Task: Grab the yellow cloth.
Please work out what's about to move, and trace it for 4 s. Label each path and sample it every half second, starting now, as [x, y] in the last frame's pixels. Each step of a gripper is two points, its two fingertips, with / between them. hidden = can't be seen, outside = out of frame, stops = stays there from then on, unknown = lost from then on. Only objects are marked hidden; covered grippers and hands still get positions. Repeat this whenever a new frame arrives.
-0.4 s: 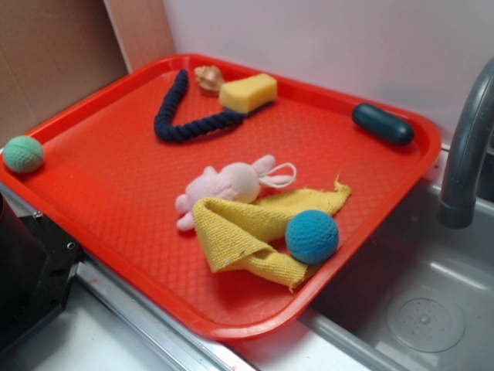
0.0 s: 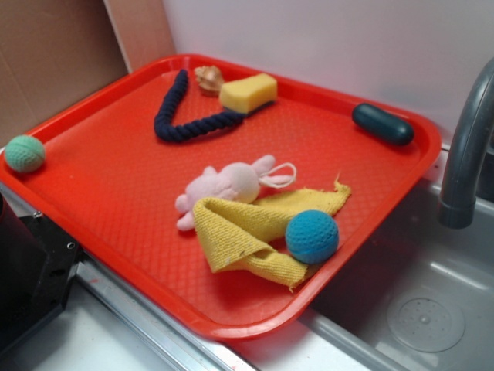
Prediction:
yellow cloth: [261, 233] [261, 233] [261, 233] [263, 235] [265, 237] [247, 221] [216, 193] [139, 77] [81, 4]
blue crocheted ball: [312, 237] [312, 237] [312, 237] [312, 237] [311, 238] [305, 241] [295, 245] [306, 238] [313, 235]
black robot gripper: outside outside [205, 267]/[210, 220] [210, 270]/[214, 229] [212, 290]/[216, 255] [194, 262]/[197, 236] [162, 200]/[164, 185] outside outside

